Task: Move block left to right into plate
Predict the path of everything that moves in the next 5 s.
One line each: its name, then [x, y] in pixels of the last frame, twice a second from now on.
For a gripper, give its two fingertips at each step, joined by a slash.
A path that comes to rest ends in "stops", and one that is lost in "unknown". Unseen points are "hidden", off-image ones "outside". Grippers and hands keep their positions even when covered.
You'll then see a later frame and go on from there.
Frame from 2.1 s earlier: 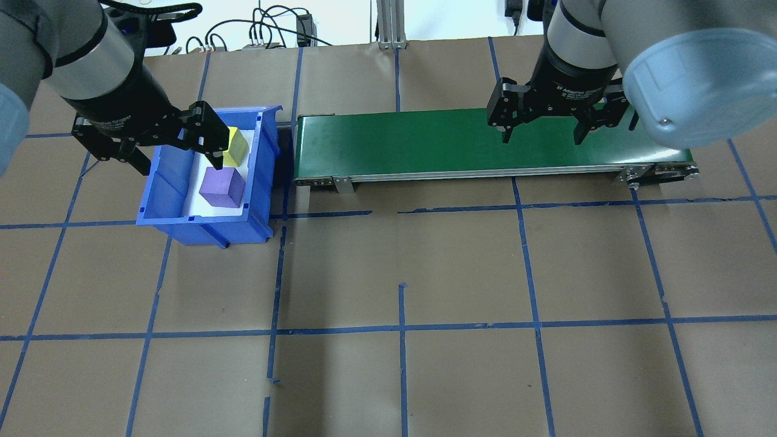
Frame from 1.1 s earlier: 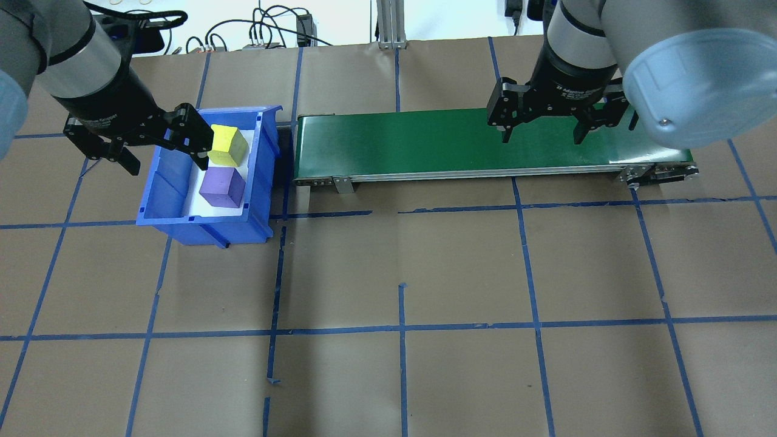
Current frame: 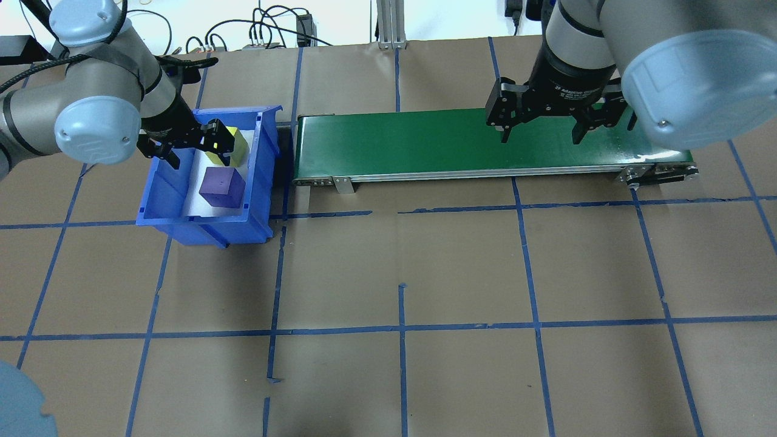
purple cube: [222, 187] [222, 187] [222, 187] [221, 185] [214, 160] [205, 111] [273, 116] [309, 123] [323, 140] [339, 136] [354, 135]
robot's left gripper: [180, 164]/[226, 161] [191, 167]/[234, 170] [199, 179]/[239, 182] [218, 196]/[236, 198] [203, 168]/[223, 170] [202, 116]/[225, 119] [275, 123]/[296, 125] [295, 130]/[329, 132] [293, 137]/[333, 137] [263, 113]/[307, 115] [204, 107]/[247, 111]

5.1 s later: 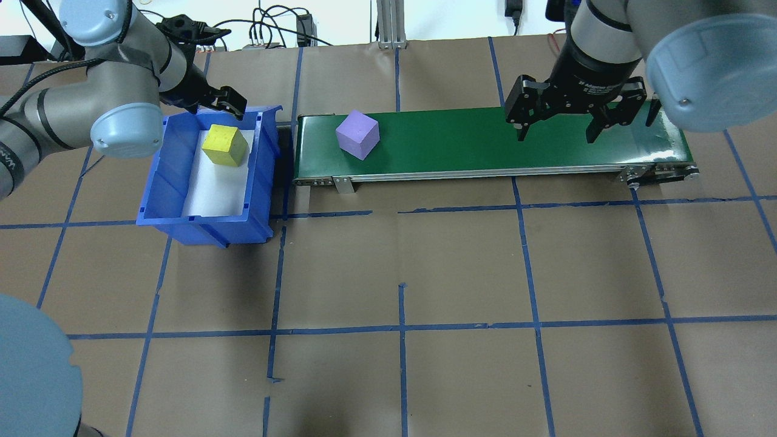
purple cube: [357, 135] [373, 134] [389, 134] [406, 133] [422, 132] [438, 131] [453, 131] [469, 130] [484, 130] [501, 128] [516, 127]
yellow cube: [225, 146] [225, 146] [225, 145] [220, 128] [230, 91] [280, 95] [317, 125] [337, 134] [352, 132] [367, 131] [382, 131]
robot's left gripper: [199, 109]/[241, 115] [201, 128]/[240, 137] [218, 140]/[238, 146] [213, 120]/[229, 125] [212, 68]/[230, 72] [274, 84]/[292, 85] [292, 115]/[333, 114] [280, 112]/[323, 113] [214, 115]/[264, 120] [125, 147]/[190, 150] [123, 152]/[189, 154]
robot's right gripper: [521, 136]/[585, 139] [563, 117]/[619, 125] [595, 115]/[643, 125] [598, 121]/[639, 129] [591, 119]/[631, 131] stops

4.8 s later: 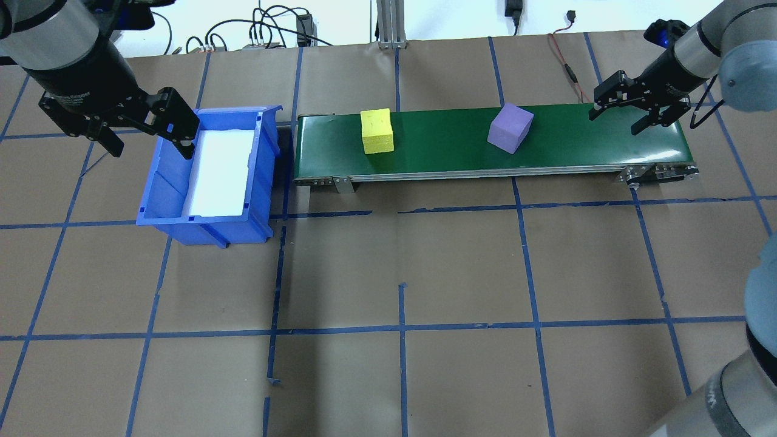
purple cube: [510, 127] [526, 127] [541, 126] [557, 126] [571, 125] [587, 125] [602, 125] [609, 124] [618, 123] [677, 128] [766, 143]
yellow cube: [376, 131] [392, 130] [407, 130] [422, 129] [437, 128] [452, 127] [467, 127] [484, 127] [499, 126] [516, 125] [531, 124]
robot's left gripper: [121, 151]/[188, 153] [119, 149]/[186, 151] [118, 150]/[186, 153] [121, 150]/[187, 154] [123, 151]/[189, 154] [121, 152]/[189, 154] [122, 154]/[189, 156] [132, 161]/[196, 163] [139, 172]/[202, 175] [150, 156]/[211, 159] [154, 150]/[214, 154]
robot's right gripper: [590, 117]/[630, 131] [591, 117]/[630, 131] [590, 117]/[630, 131] [590, 117]/[629, 131] [589, 116]/[629, 131] [591, 108]/[629, 123] [589, 108]/[627, 124] [588, 113]/[621, 127] [600, 130]/[613, 134] [649, 119]/[665, 121] [776, 156]/outside

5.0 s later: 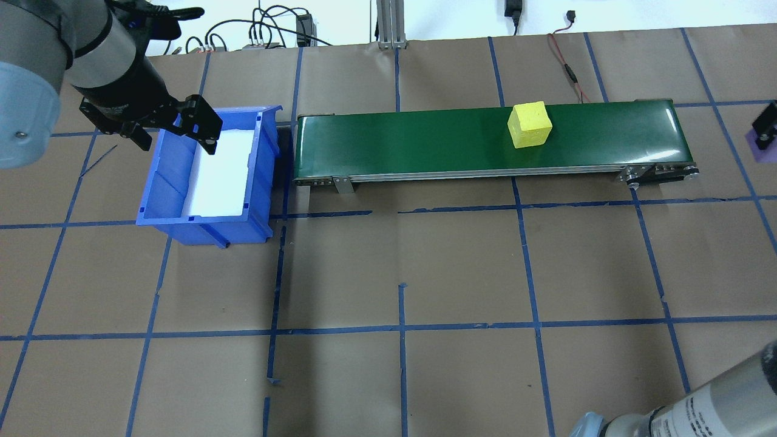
yellow cube: [529, 124] [545, 124] [561, 123] [578, 123] [594, 122] [611, 120] [627, 120] [641, 121] [649, 123] [665, 120] [724, 125]
robot's left gripper: [152, 146]/[212, 150] [177, 158]/[232, 162] [169, 133]/[227, 138] [162, 129]/[223, 134] [151, 150]/[215, 154] [148, 155]/[213, 159] stops
robot's right gripper: [764, 149]/outside outside outside outside outside [692, 111]/[732, 114] [638, 105]/[675, 109] [620, 111]/[655, 115] [625, 132]/[651, 134] [642, 129]/[658, 130] [700, 135]/[719, 134]

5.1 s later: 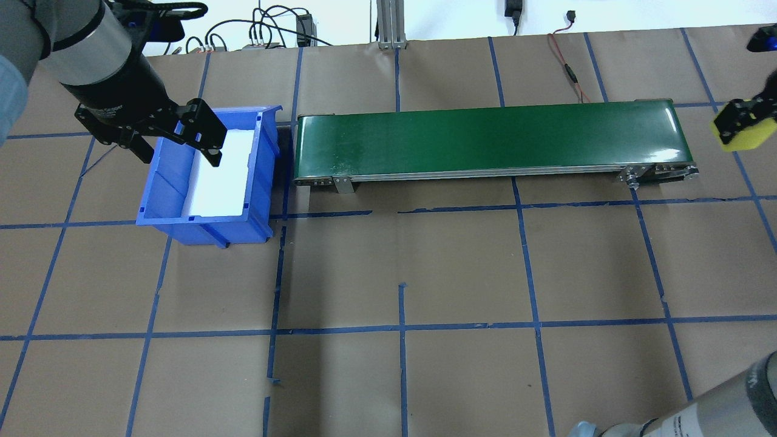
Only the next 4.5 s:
robot's right gripper: [723, 143]/[743, 141] outside outside outside outside outside outside [627, 128]/[701, 133] [561, 126]/[632, 137] [558, 126]/[629, 137]

